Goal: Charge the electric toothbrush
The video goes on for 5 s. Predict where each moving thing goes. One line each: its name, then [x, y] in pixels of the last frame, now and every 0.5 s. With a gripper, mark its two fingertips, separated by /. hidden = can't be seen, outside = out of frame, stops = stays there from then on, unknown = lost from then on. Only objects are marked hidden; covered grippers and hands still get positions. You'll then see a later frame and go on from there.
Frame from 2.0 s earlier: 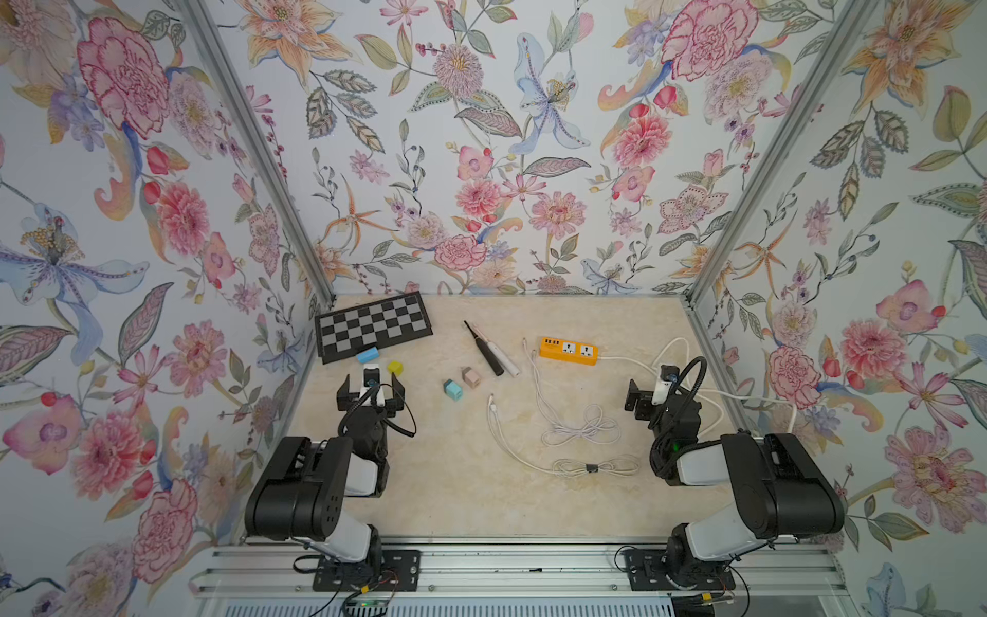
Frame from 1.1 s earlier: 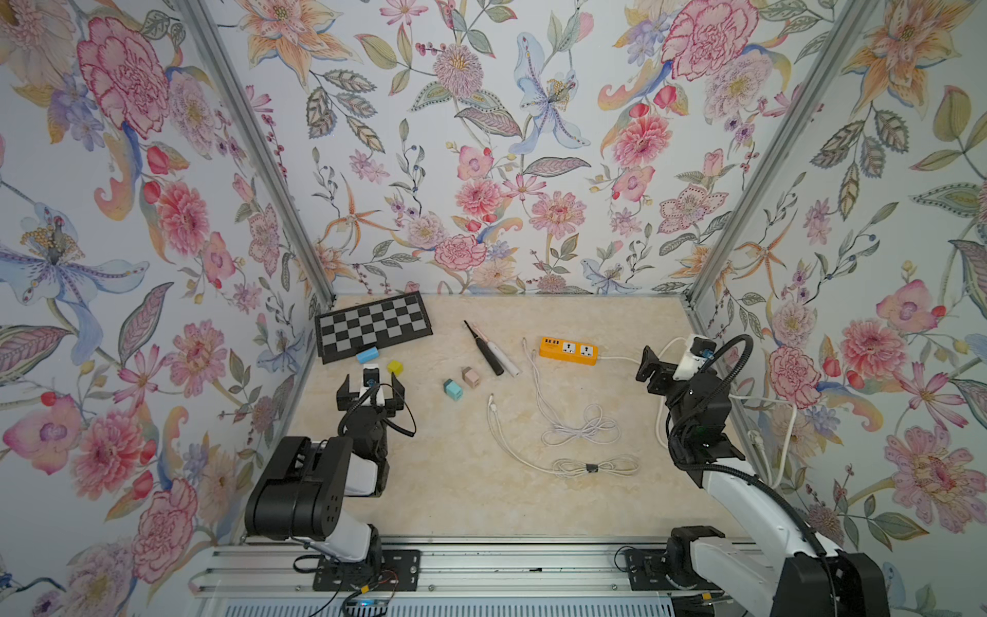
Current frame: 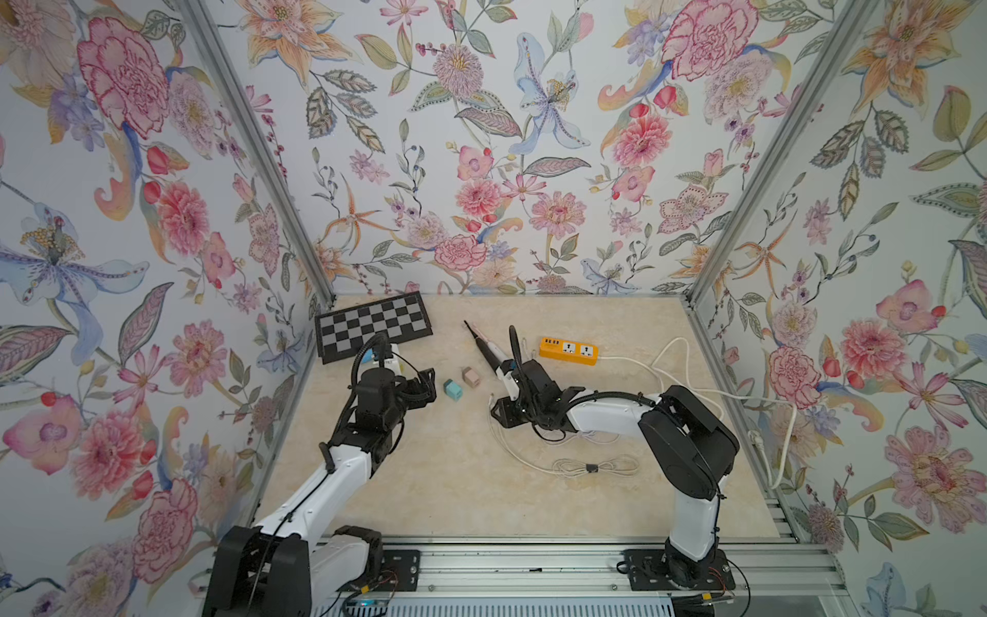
white USB cable: [561, 455] [561, 455] [558, 451] [553, 446] [552, 443] [551, 443] [549, 440] stops
robot's left gripper: [406, 379]/[434, 369] [415, 383]/[439, 374] [438, 368]/[456, 357] [463, 363]/[471, 355] [472, 373]/[478, 367] [479, 371]/[480, 370] [481, 362]/[481, 362] [482, 358]/[482, 357] [481, 355]/[480, 355] [417, 338]/[435, 333] [431, 367]/[439, 365]
robot's right gripper: [491, 414]/[502, 410] [498, 418]/[500, 418] [505, 391]/[505, 391] [487, 397]/[487, 397] [489, 393]/[489, 393] [488, 390]/[489, 390] [493, 377]/[504, 377] [486, 371]/[487, 372] [488, 367]/[488, 368] [523, 362]/[524, 362] [533, 376]/[535, 376]

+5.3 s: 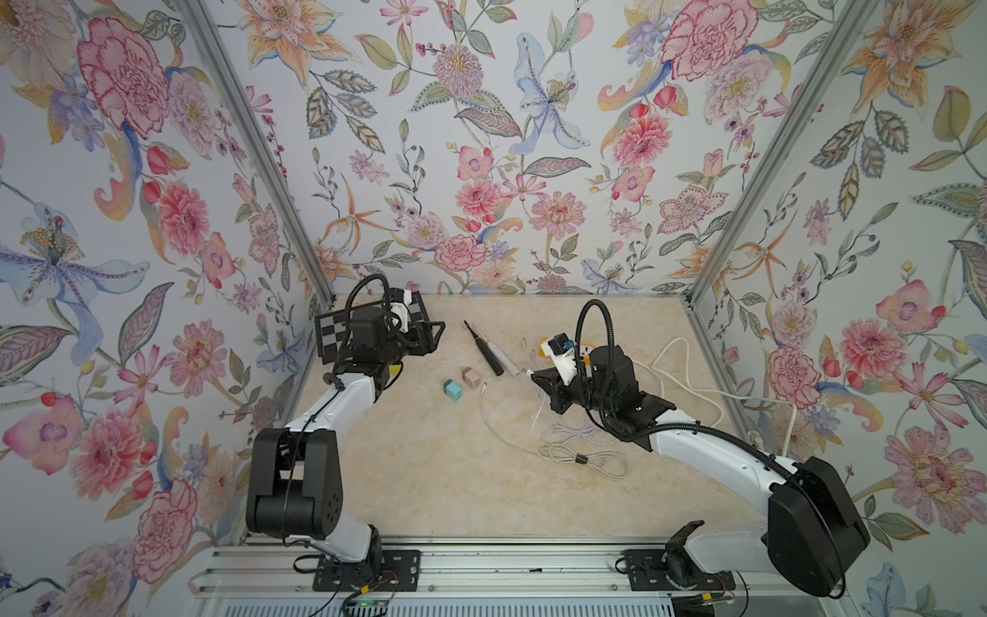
teal charger plug: [452, 389] [452, 389] [452, 389] [459, 380] [470, 366] [482, 351] [496, 346] [504, 345] stops
robot's left gripper: [425, 326]/[444, 323] [446, 327]/[459, 356] [453, 369]/[453, 393] [455, 382]/[454, 400] [457, 387]/[456, 395] [483, 355]/[481, 366] [502, 335]/[501, 345] [509, 338]/[507, 349] stops
robot's right gripper: [533, 377]/[534, 376] [530, 379]/[531, 378] [529, 380]/[530, 379] [530, 381]/[531, 380] [529, 381]/[530, 380] [530, 375]/[531, 374] [524, 367]/[525, 366] [525, 356]/[525, 356] stops

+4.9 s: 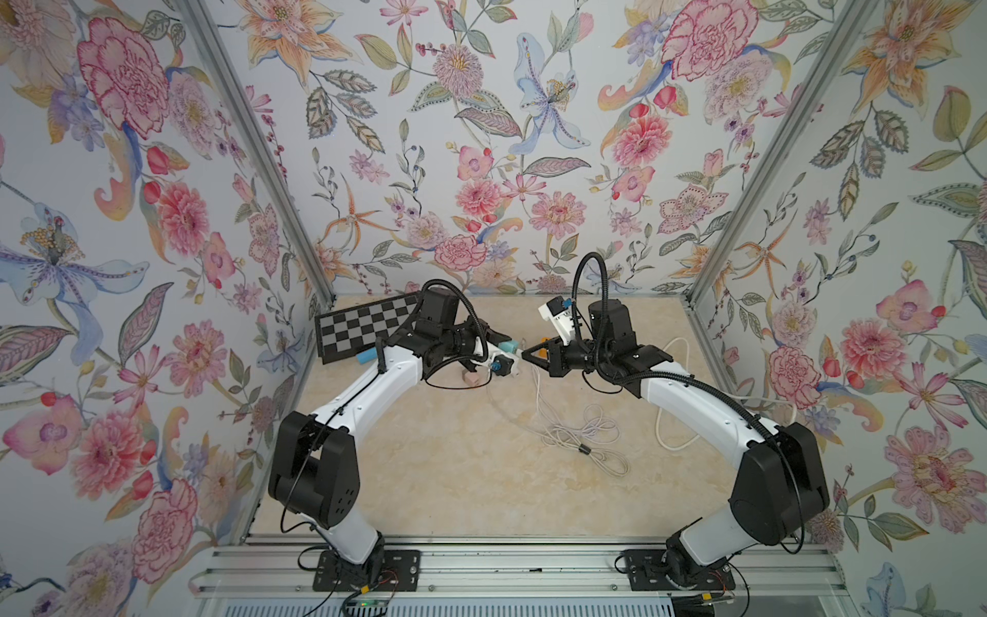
teal charger plug: [506, 346] [510, 346] [513, 350] [510, 362] [487, 401] [469, 432] stops
white USB cable: [552, 426] [552, 426] [552, 426] [554, 429] [560, 440] [566, 449] [566, 449] [566, 449] [566, 449] [566, 448] [559, 439]
robot's left gripper: [511, 340]/[509, 350] [517, 341]/[515, 352] [519, 338]/[518, 349] [519, 358]/[517, 369] [481, 423]/[480, 433] [470, 409]/[473, 440] [475, 359]/[506, 374] [486, 386]/[499, 386] [493, 399]/[501, 398] [502, 402]/[503, 402] [520, 344]/[521, 344]
robot's right gripper: [522, 355]/[523, 355] [525, 356]/[525, 355] [523, 350]/[524, 350] [519, 368]/[525, 365] [534, 369]/[553, 360] [536, 371]/[557, 361] [533, 372]/[553, 366] [533, 372]/[554, 367] [534, 373]/[555, 368] [534, 373]/[555, 369] [529, 362]/[541, 366]

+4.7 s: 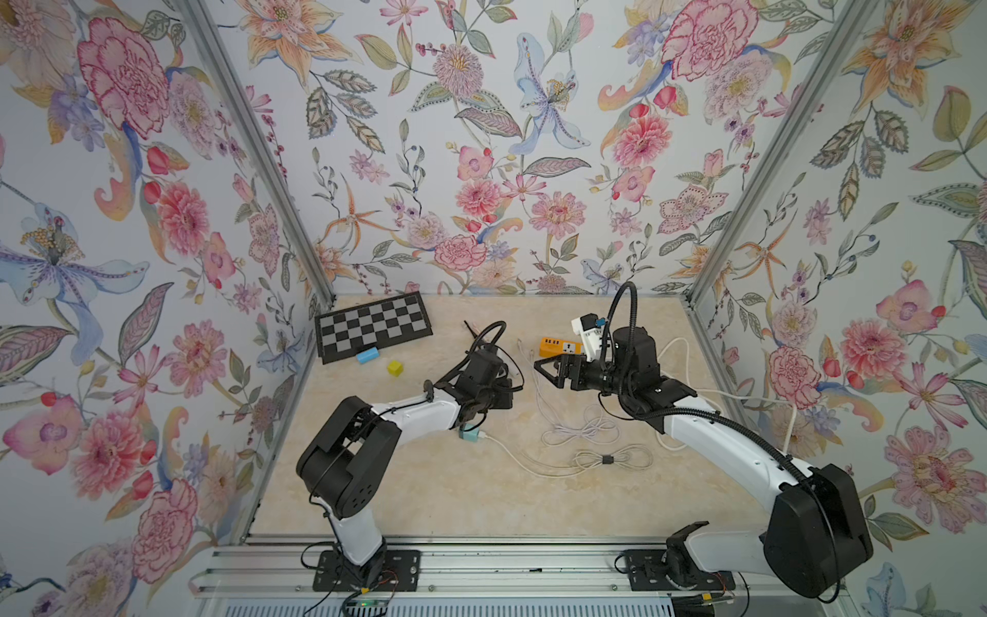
white USB cable: [566, 447] [554, 433] stops
black electric toothbrush: [486, 352] hidden hidden [486, 352] [486, 352] [486, 352] [485, 352] [483, 353] [487, 352] [502, 330] [509, 317]
robot's left gripper: [508, 391]/[509, 390] [518, 342]/[519, 341] [513, 341]/[513, 340] [507, 336]/[507, 335] [463, 316]/[482, 305] [460, 349]/[482, 342] [479, 347]/[492, 342] [480, 356]/[491, 351] [485, 357]/[491, 354] [501, 330]/[507, 325] [512, 329]/[516, 323]
robot's right gripper: [536, 365]/[556, 365] [526, 357]/[532, 360] [512, 349]/[514, 351] [507, 343]/[508, 343] [527, 349]/[528, 349] [532, 372]/[533, 372] [536, 372]/[537, 372] [535, 373]/[536, 373] [535, 372]/[537, 372] [529, 365]/[530, 365] [522, 363]/[523, 364]

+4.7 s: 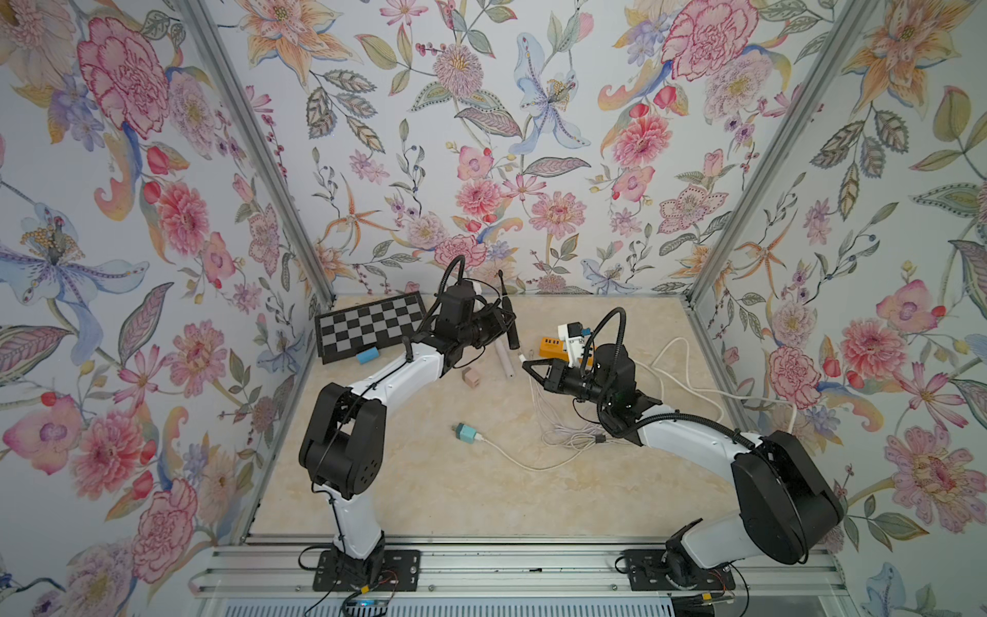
black electric toothbrush: [509, 316] [510, 318] [510, 320] [510, 319] [508, 317] [506, 314] [514, 310] [523, 310] [530, 310] [522, 322] [502, 338]
robot's left gripper: [510, 321]/[515, 315] [513, 325]/[516, 319] [513, 326]/[516, 320] [513, 326]/[516, 320] [511, 325]/[514, 319] [509, 325]/[513, 319] [519, 315]/[524, 311] [528, 319]/[533, 315] [534, 321]/[540, 319] [531, 329]/[537, 326] [484, 345]/[489, 340]
robot's right gripper: [524, 364]/[525, 365] [519, 365]/[520, 366] [523, 365]/[524, 365] [522, 361]/[523, 361] [522, 359]/[523, 360] [522, 357]/[523, 358] [527, 352]/[528, 352] [527, 357]/[528, 357] [534, 360]/[535, 360] [535, 358]/[540, 360] [551, 370]/[563, 370]

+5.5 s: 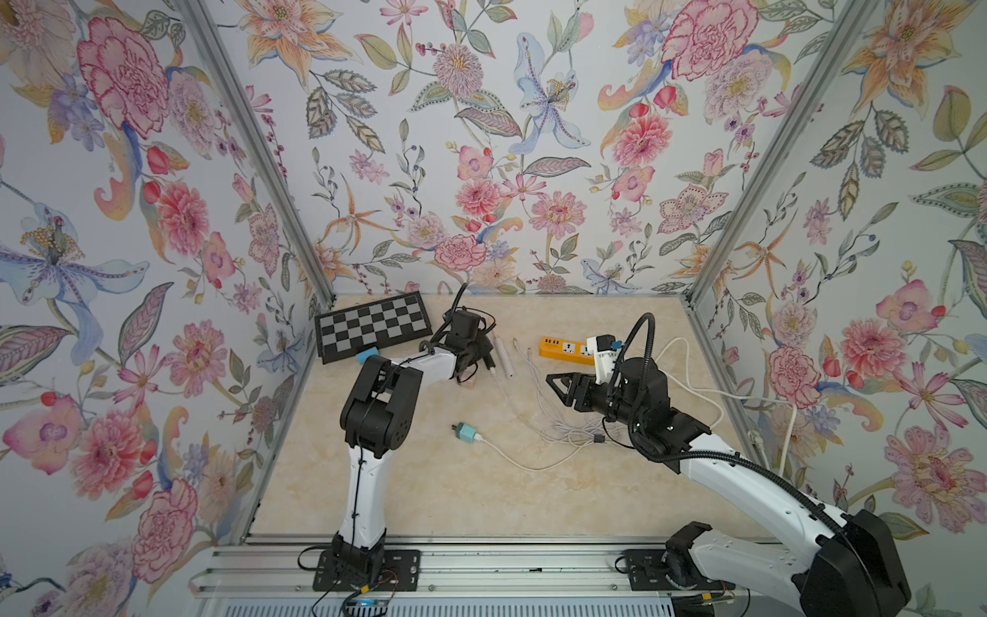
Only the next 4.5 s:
teal charger plug: [466, 432] [466, 432] hidden hidden hidden [485, 397] [490, 379] [481, 372] stops
robot's left gripper: [480, 347]/[485, 341] [467, 333]/[478, 324] [462, 436]/[475, 425] [467, 445]/[479, 427] [467, 435]/[473, 427] [491, 402]/[495, 394] [500, 390]/[502, 381] [491, 382]/[492, 372] [493, 379]/[494, 370] [481, 382]/[486, 357]
robot's right gripper: [548, 378]/[563, 379] [544, 373]/[560, 375] [534, 367]/[552, 369] [534, 370]/[552, 372] [535, 371]/[553, 372] [503, 404]/[520, 396] [497, 395]/[512, 385] [487, 383]/[500, 375] [489, 380]/[489, 379] [490, 381]/[491, 381]

